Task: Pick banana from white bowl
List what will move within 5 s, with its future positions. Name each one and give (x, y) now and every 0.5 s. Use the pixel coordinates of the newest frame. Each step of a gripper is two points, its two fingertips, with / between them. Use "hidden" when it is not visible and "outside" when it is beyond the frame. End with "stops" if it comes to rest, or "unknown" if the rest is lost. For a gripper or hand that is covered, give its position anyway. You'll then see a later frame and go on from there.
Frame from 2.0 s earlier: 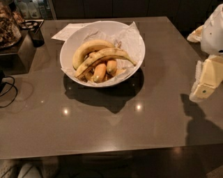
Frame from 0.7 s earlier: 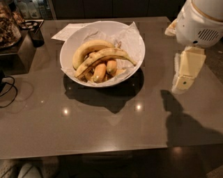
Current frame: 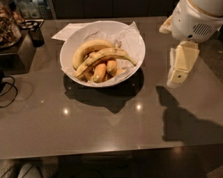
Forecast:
robot gripper: (170, 86)/(161, 31) (156, 76)/(147, 33) (144, 67)/(136, 33) (135, 64)/(125, 31) (127, 64)/(116, 32) (122, 63)/(112, 35) (121, 63)/(111, 38) (119, 65)/(110, 40) (119, 68)/(110, 44) (118, 71)/(110, 47) (118, 71)/(111, 48)

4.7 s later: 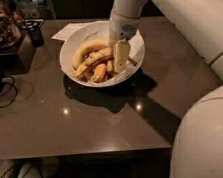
robot gripper: (118, 72)/(110, 47) (118, 71)/(112, 49) (118, 70)/(113, 50) (118, 67)/(113, 50) (117, 66)/(113, 51) (117, 64)/(113, 51) stops

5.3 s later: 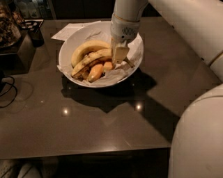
robot gripper: (117, 63)/(113, 51) (117, 63)/(113, 51) (117, 63)/(113, 51) (120, 68)/(112, 47) (123, 74)/(111, 43) (122, 74)/(112, 44) (120, 73)/(112, 48) (120, 72)/(112, 48) (118, 66)/(113, 50) (116, 64)/(113, 51) (116, 63)/(112, 50)

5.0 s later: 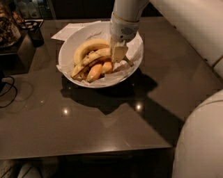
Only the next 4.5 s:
long spotted banana: (99, 58) (99, 56) (98, 55) (97, 49) (96, 45) (94, 41) (93, 39) (87, 38) (86, 41) (89, 43)
robot gripper: (116, 63)/(112, 50) (115, 59)/(112, 47) (114, 58)/(110, 46) (110, 52)/(108, 39) (108, 48)/(106, 34) (107, 45)/(106, 31) (106, 43)/(106, 27) (101, 43)/(101, 26) (101, 47)/(103, 29) (103, 50)/(106, 31)

